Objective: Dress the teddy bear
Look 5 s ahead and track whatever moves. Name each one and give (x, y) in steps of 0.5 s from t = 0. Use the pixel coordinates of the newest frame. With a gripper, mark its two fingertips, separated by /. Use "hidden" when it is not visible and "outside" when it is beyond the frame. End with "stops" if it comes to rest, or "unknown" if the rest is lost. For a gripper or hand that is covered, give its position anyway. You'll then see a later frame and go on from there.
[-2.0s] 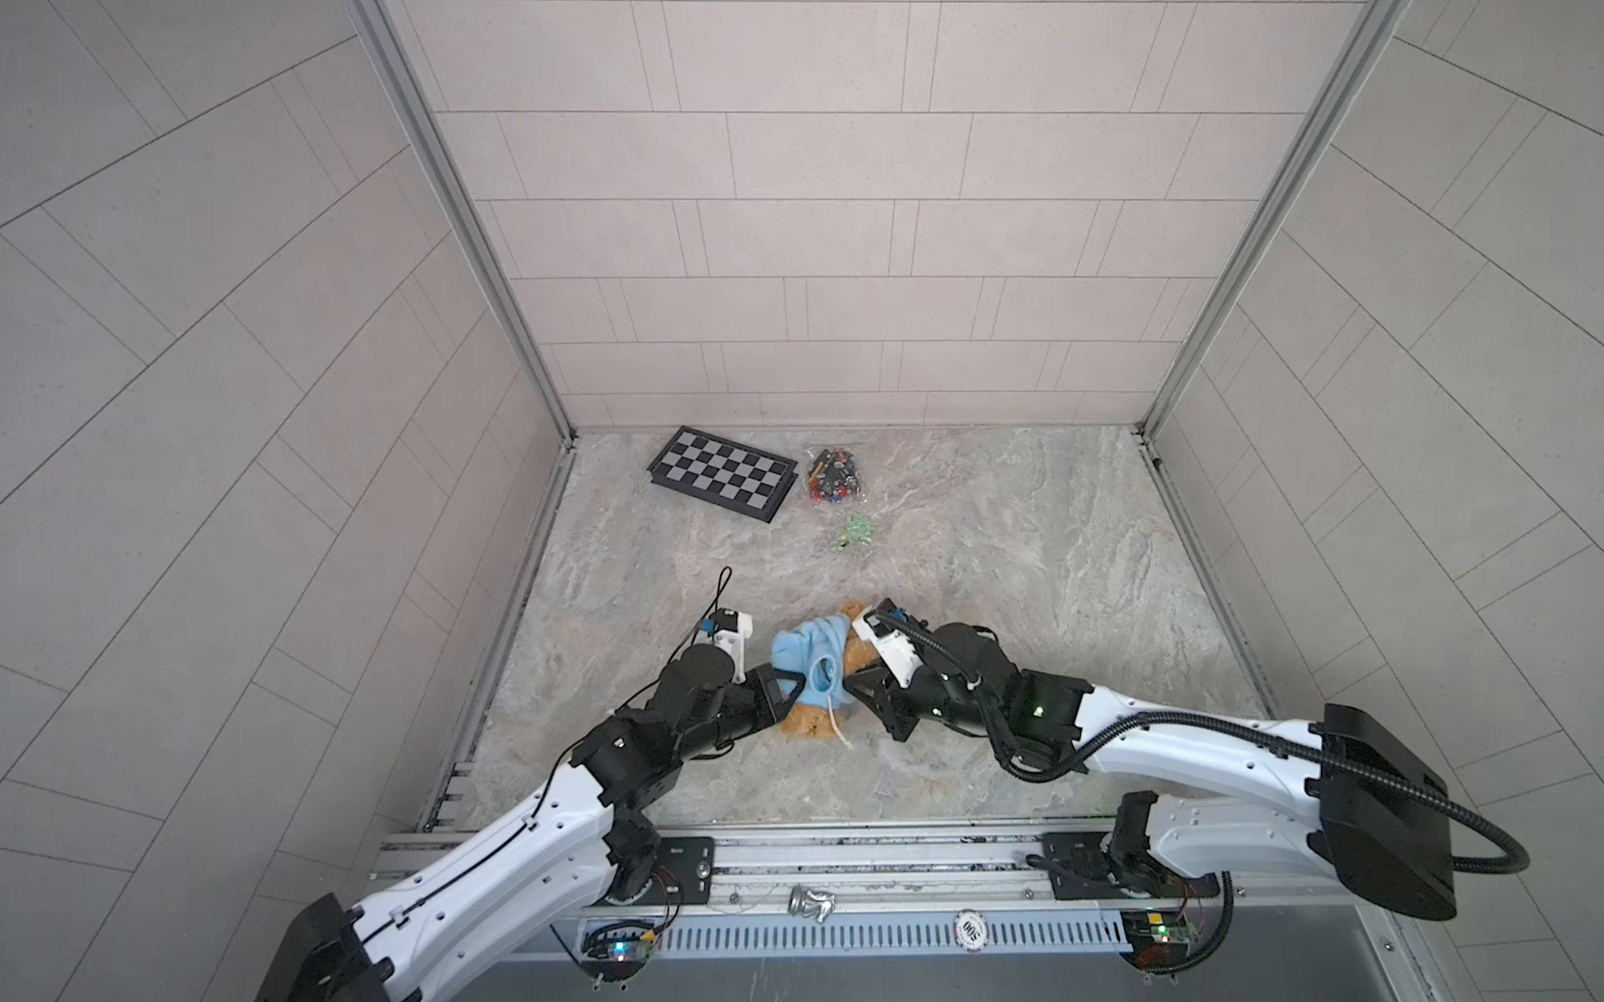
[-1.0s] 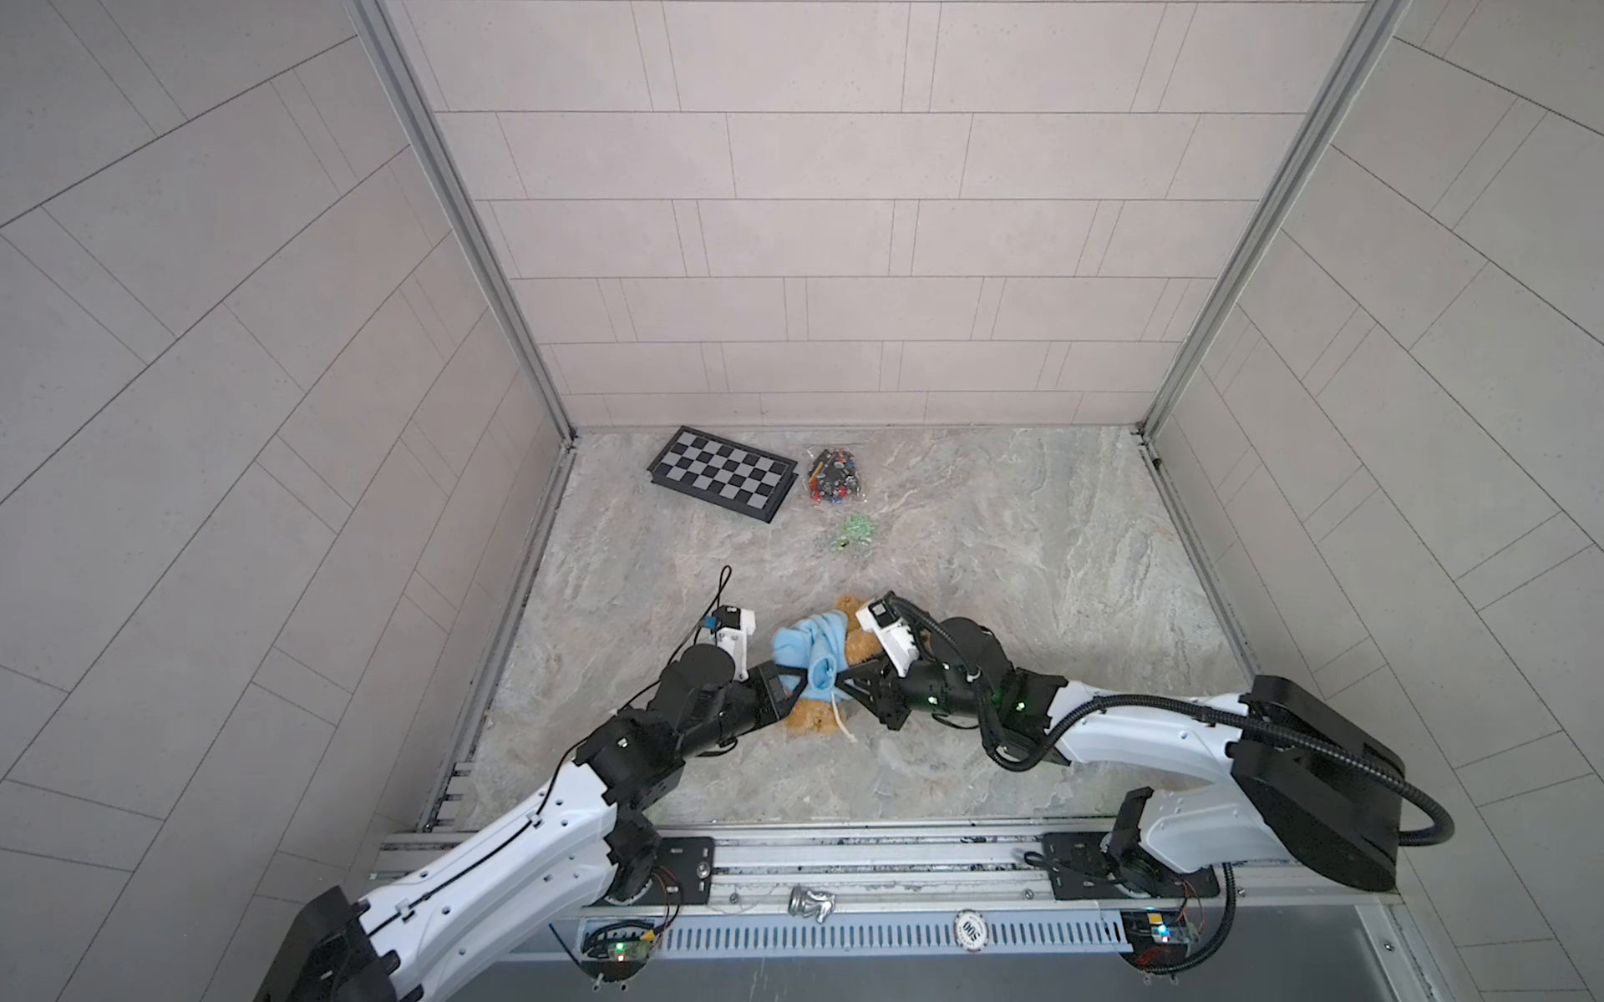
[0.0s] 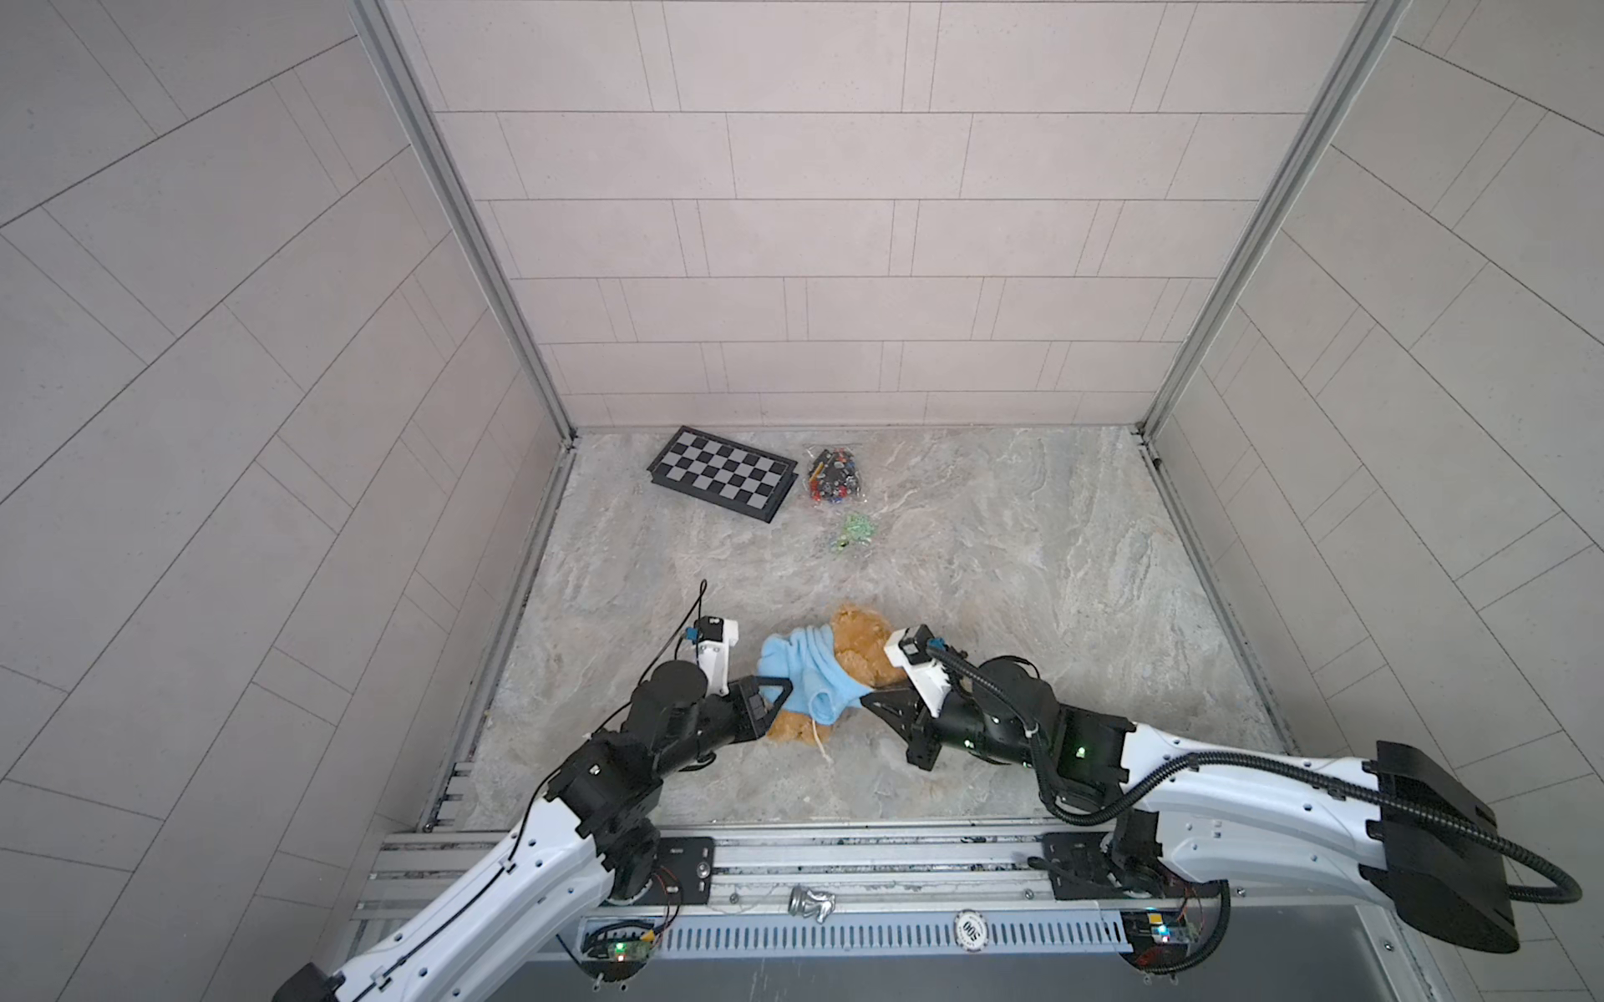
brown teddy bear: (832, 671) (832, 676) (829, 679) (825, 686) (826, 692) (829, 693) (833, 692) (840, 694) (840, 704) stops
right gripper: (860, 696)/(862, 704) (862, 703)/(865, 711) (855, 699)/(858, 707) (835, 701)/(838, 708) (811, 692)/(814, 700) (803, 682)/(806, 690) (806, 671)/(808, 678) (827, 666)/(830, 674) (865, 684)/(867, 694) (890, 694)/(892, 704) (878, 718)/(882, 728)

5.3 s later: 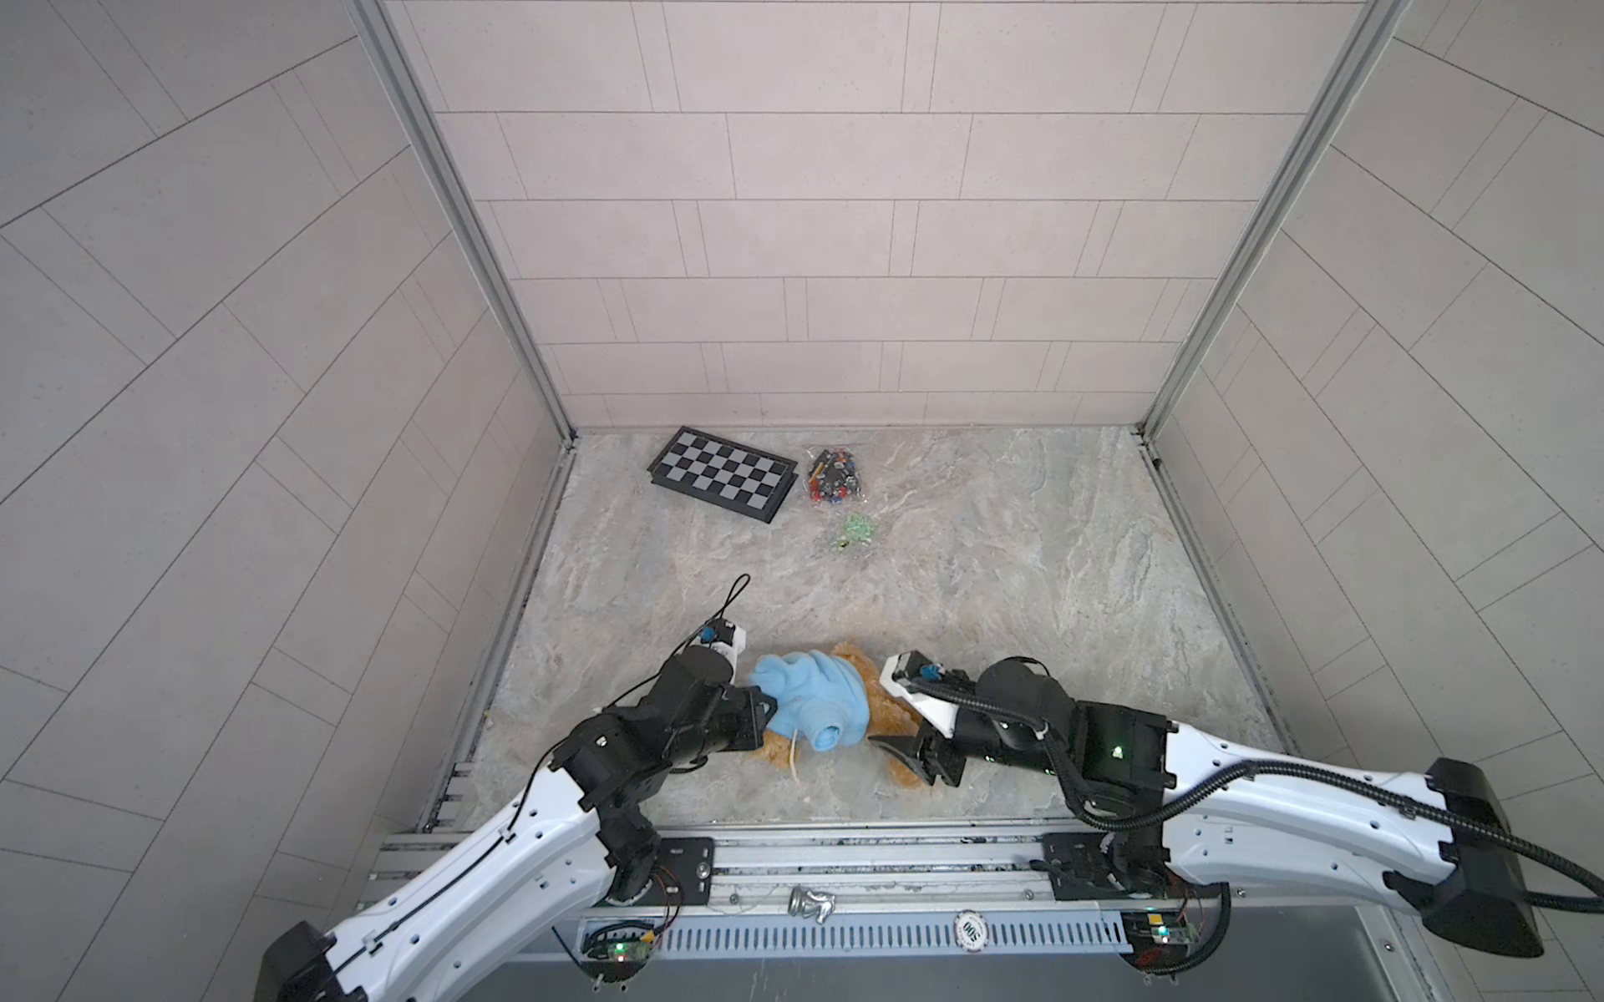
brown teddy bear: (842, 711) (847, 713) (853, 710) (865, 699) (873, 679) (873, 666) (870, 660) (886, 648) (898, 632) (904, 651) (902, 681)
light blue hoodie: (810, 699) (818, 694) (827, 685) (858, 665) (869, 650) (865, 643) (861, 639) (860, 631) (865, 625) (863, 646) (860, 676)
left gripper: (777, 699)/(774, 709) (791, 689)/(788, 702) (801, 674)/(797, 689) (798, 662)/(793, 677) (789, 670)/(783, 687) (798, 679)/(793, 696) (814, 683)/(812, 697) (818, 664)/(815, 675) (825, 599)/(818, 625) (830, 611)/(824, 636) (830, 633)/(822, 658)
right gripper: (870, 734)/(875, 744) (854, 725)/(858, 734) (862, 700)/(865, 708) (876, 670)/(879, 677) (887, 642)/(890, 650) (880, 637)/(884, 645) (865, 643)/(870, 653) (876, 633)/(878, 643) (892, 619)/(895, 629) (892, 630)/(895, 640) (891, 645)/(894, 654)

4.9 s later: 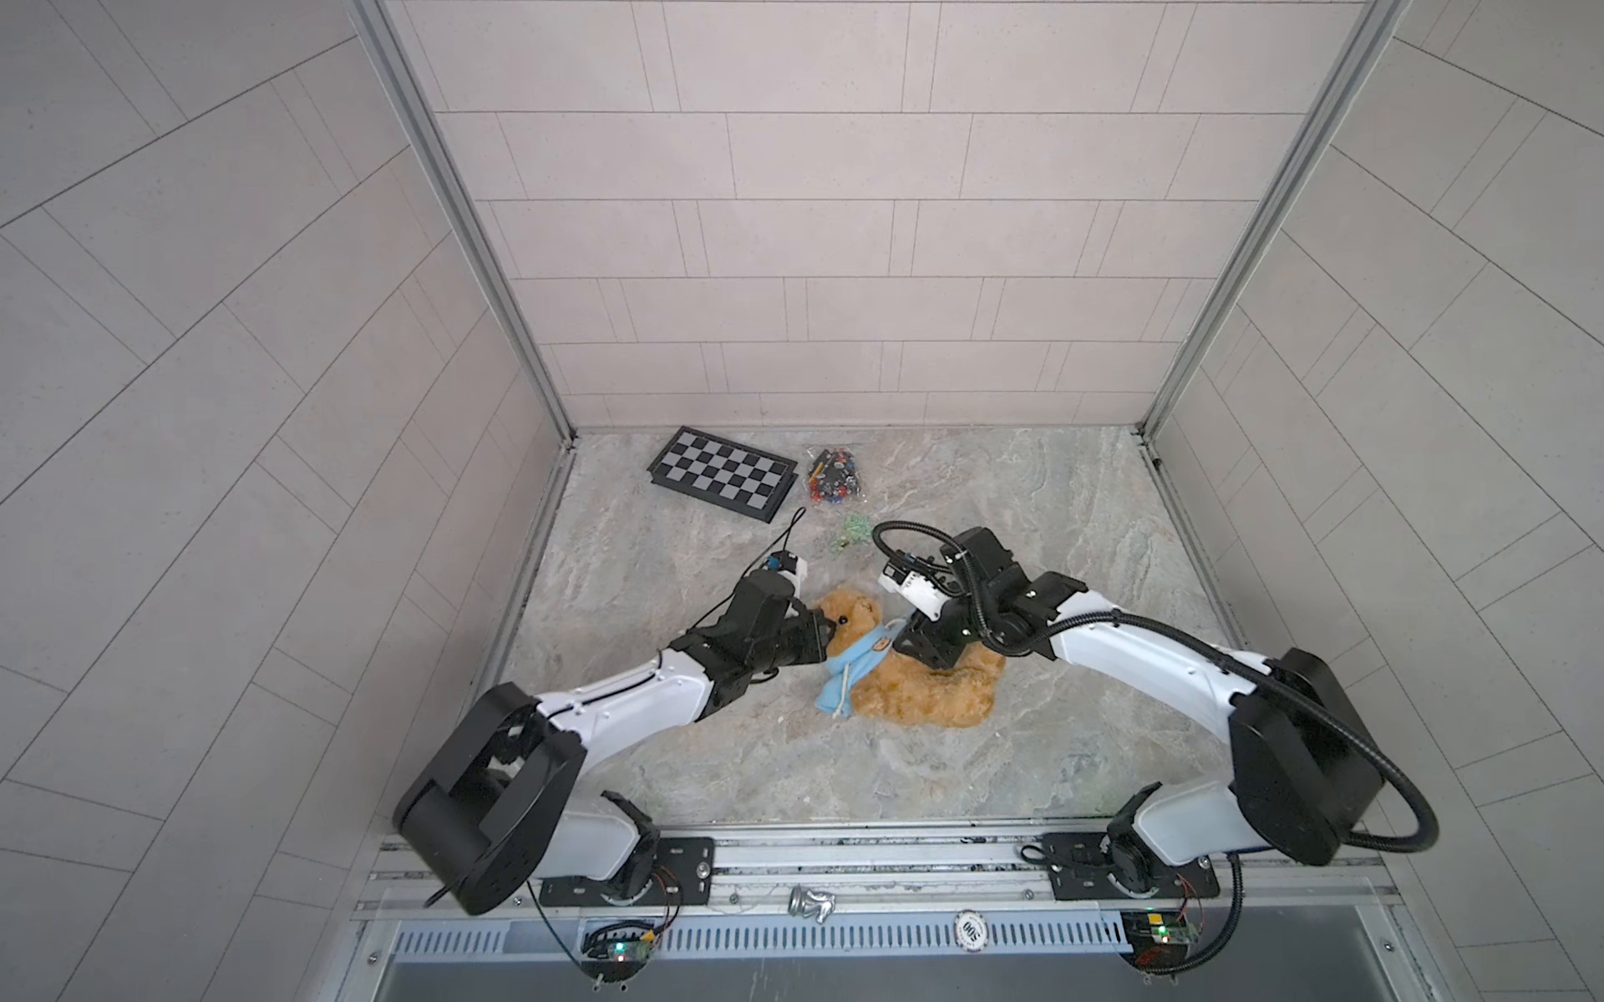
brown teddy bear: (910, 666) (876, 714) (867, 720) (866, 714) (871, 707) (875, 704) (875, 703) (876, 701) (878, 701) (878, 698) (866, 695)
light blue hoodie: (862, 664) (835, 711) (825, 721) (823, 716) (832, 708) (841, 706) (842, 706) (842, 706) (842, 706) (840, 704) (827, 706)
left gripper: (835, 621)/(830, 646) (804, 668)/(797, 689) (793, 682)/(788, 702) (800, 677)/(795, 699) (825, 696)/(819, 716) (831, 705)/(825, 724) (820, 695)/(816, 715) (825, 684)/(819, 705) (839, 673)/(833, 696) (823, 672)/(813, 694) (813, 673)/(805, 696)
right gripper: (892, 639)/(895, 649) (867, 727)/(873, 736) (839, 767)/(846, 775) (850, 729)/(856, 738) (863, 703)/(866, 713) (868, 699)/(870, 709) (878, 694)/(880, 704) (883, 687)/(886, 697) (881, 683)/(886, 693) (881, 686)/(886, 696) (852, 718)/(855, 728)

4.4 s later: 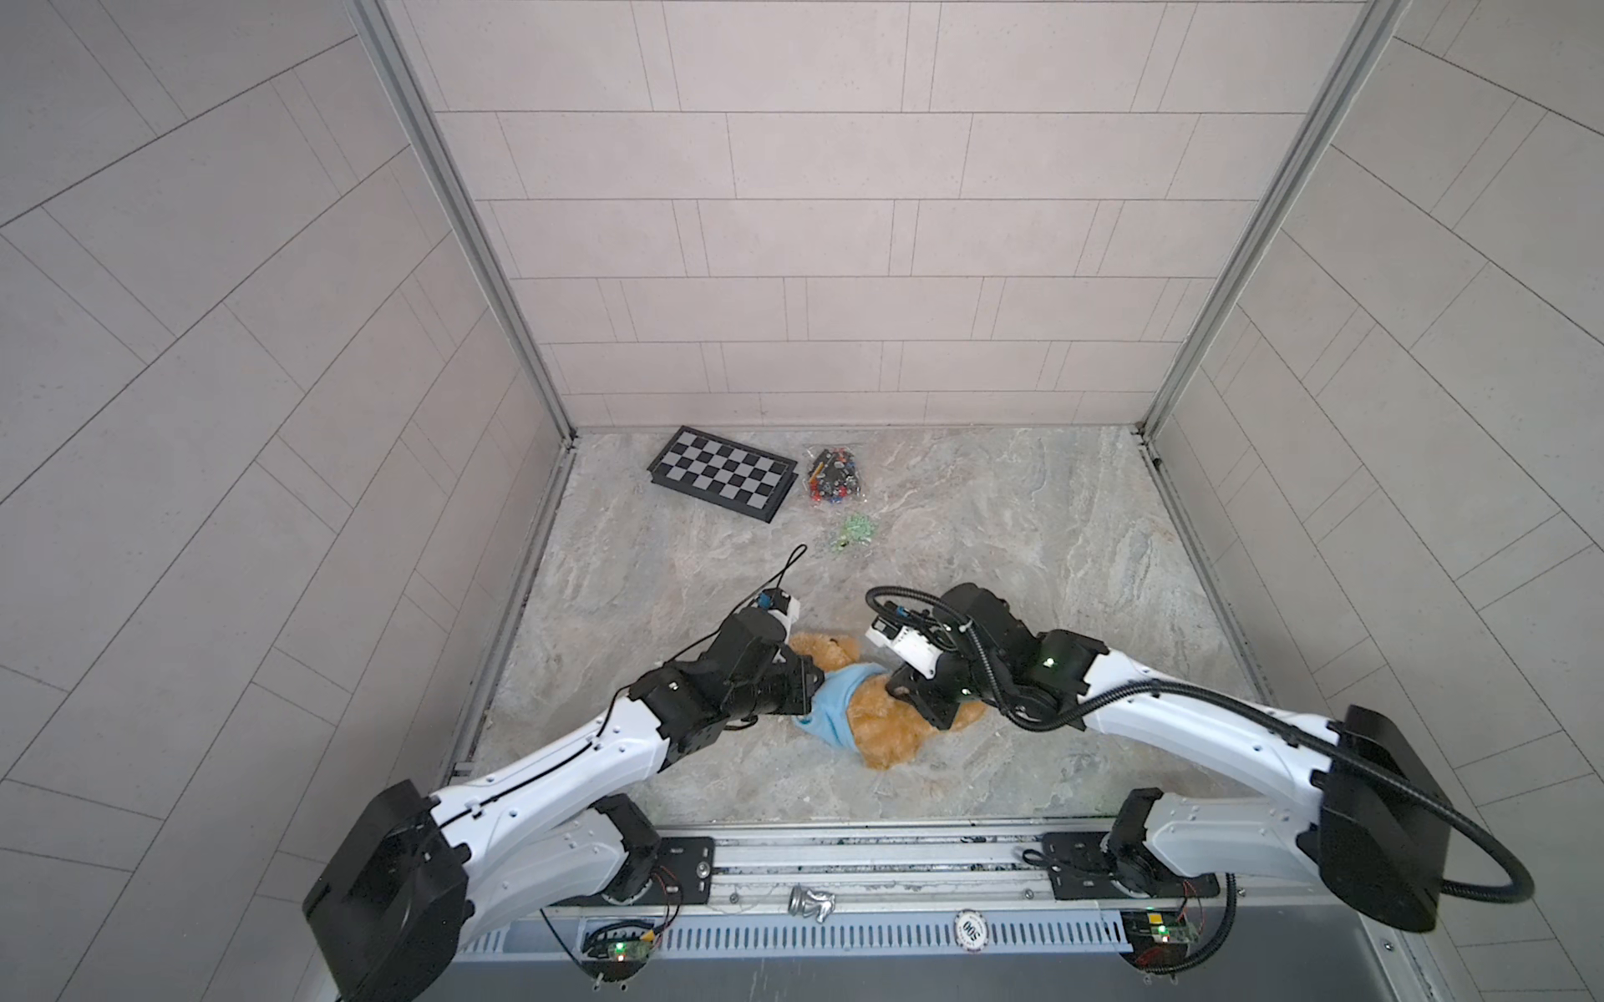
light blue hoodie: (842, 704) (828, 706) (821, 705) (821, 704) (825, 704) (825, 701) (837, 706) (844, 730) (850, 740) (858, 719) (885, 697)
right gripper: (885, 681)/(890, 691) (856, 714)/(859, 724) (839, 727)/(841, 737) (835, 722)/(838, 732) (837, 716)/(840, 726) (832, 719)/(835, 729) (867, 706)/(870, 716) (871, 721)/(873, 729) (875, 720)/(878, 729) (903, 692)/(905, 702) (948, 668)/(950, 678)

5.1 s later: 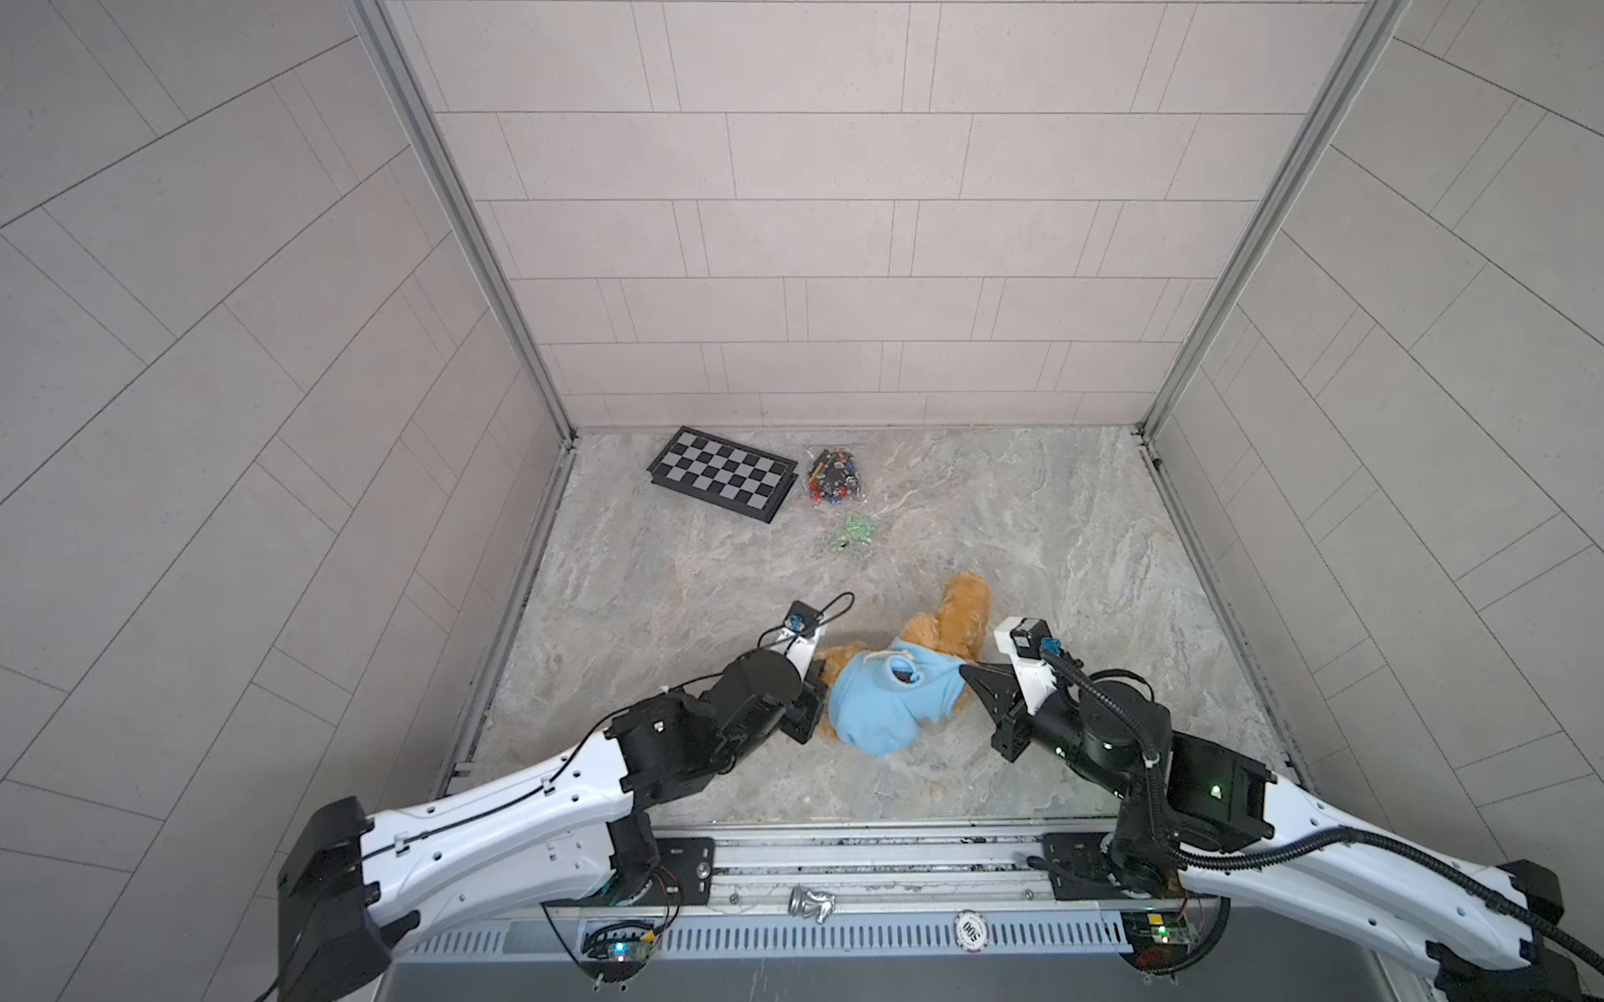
brown teddy bear: (905, 669) (897, 676) (884, 693) (882, 711) (875, 709) (875, 703) (879, 691) (880, 704) (882, 713) (876, 721) (869, 729)
light blue hoodie: (895, 694) (900, 701) (885, 714) (867, 734) (864, 728) (847, 712) (851, 689) (854, 689) (861, 678) stops
left gripper: (825, 664)/(822, 701) (810, 686)/(837, 711) (811, 695)/(844, 721) (812, 699)/(847, 729) (809, 689)/(840, 721) (847, 663)/(841, 690) (878, 719)/(871, 738) (876, 703)/(870, 720) (855, 686)/(850, 706) (854, 685)/(855, 706) (857, 686)/(864, 709)
right gripper: (960, 664)/(962, 674) (942, 659)/(945, 669) (924, 669)/(917, 684) (932, 644)/(907, 679) (920, 702)/(901, 737) (895, 714)/(880, 743) (895, 709)/(884, 724) (882, 724)/(874, 739) (891, 709)/(866, 737) (898, 689)/(876, 716) (906, 668)/(890, 691)

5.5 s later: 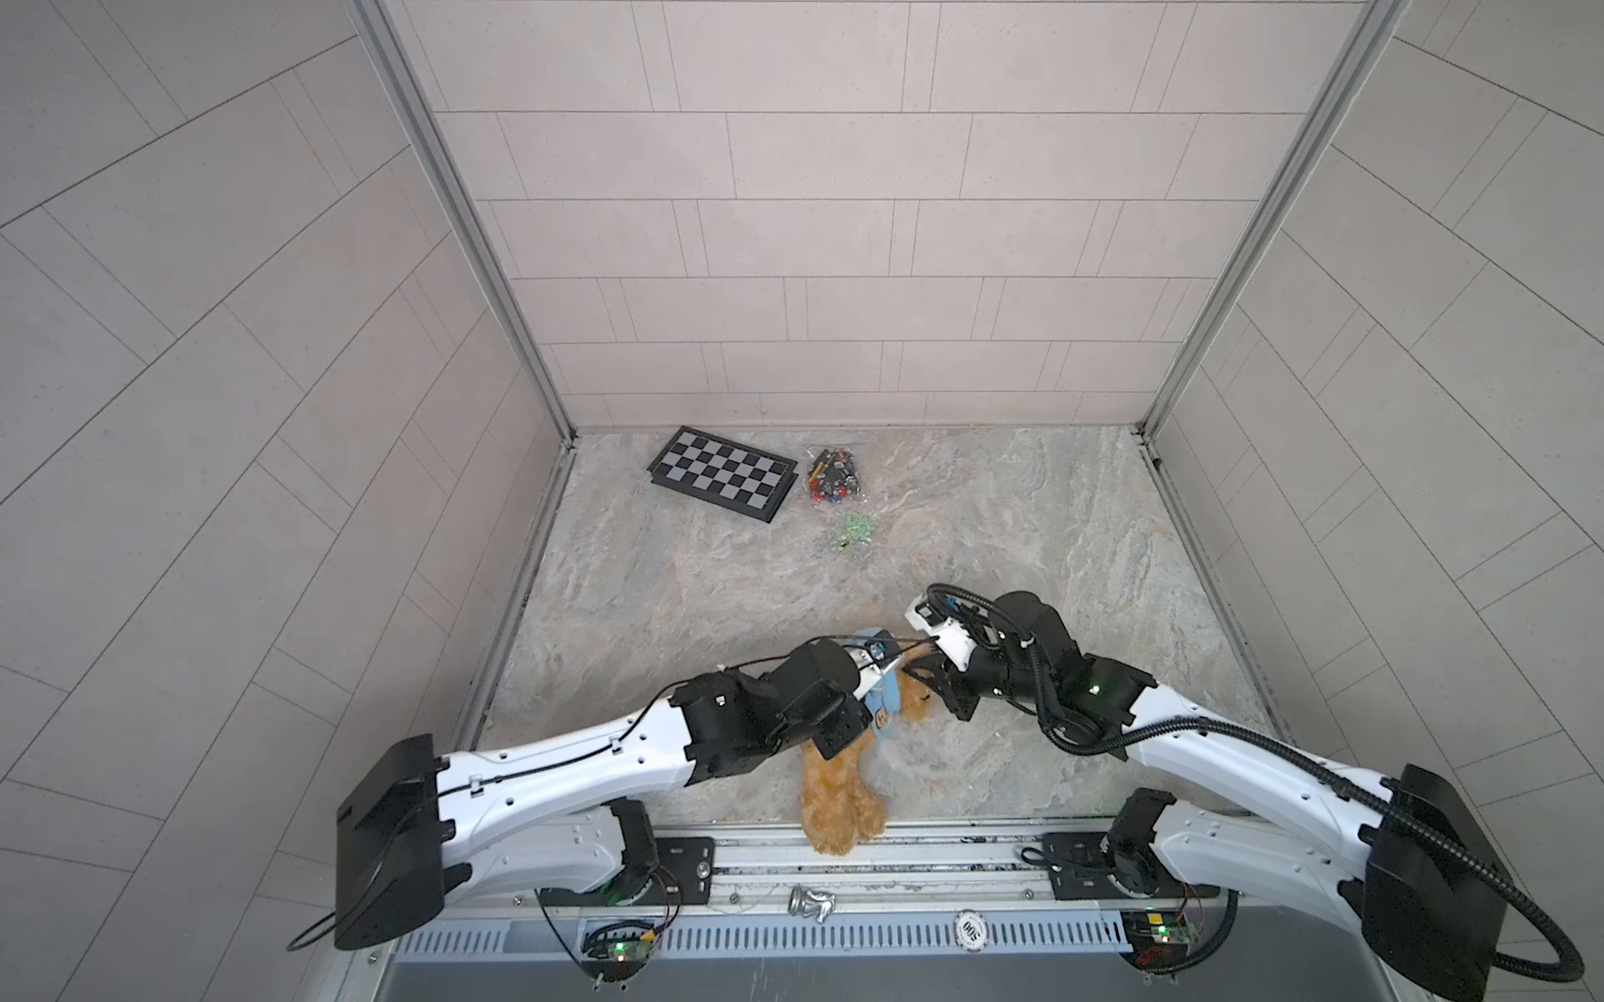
brown teddy bear: (862, 736) (872, 704) (881, 686) (885, 680) (883, 681) (881, 704) (880, 728) (880, 731) (882, 729) (886, 721) (890, 711)
light blue hoodie: (872, 676) (895, 659) (904, 648) (913, 648) (916, 654) (909, 670) (900, 686) (898, 688) (902, 684) stops
left gripper: (860, 686)/(872, 711) (845, 646)/(845, 659) (871, 662)/(868, 677) (873, 658)/(867, 673) (866, 651)/(860, 666) (873, 665)/(868, 679) (871, 690)/(866, 701) (863, 702)/(859, 712) (879, 688)/(878, 698) (885, 673)/(885, 683) (880, 661)/(880, 671)
right gripper: (912, 649)/(902, 669) (947, 654)/(937, 666) (949, 657)/(939, 668) (950, 668)/(940, 676) (947, 678)/(937, 686) (949, 688)/(939, 695) (953, 695)/(943, 703) stops

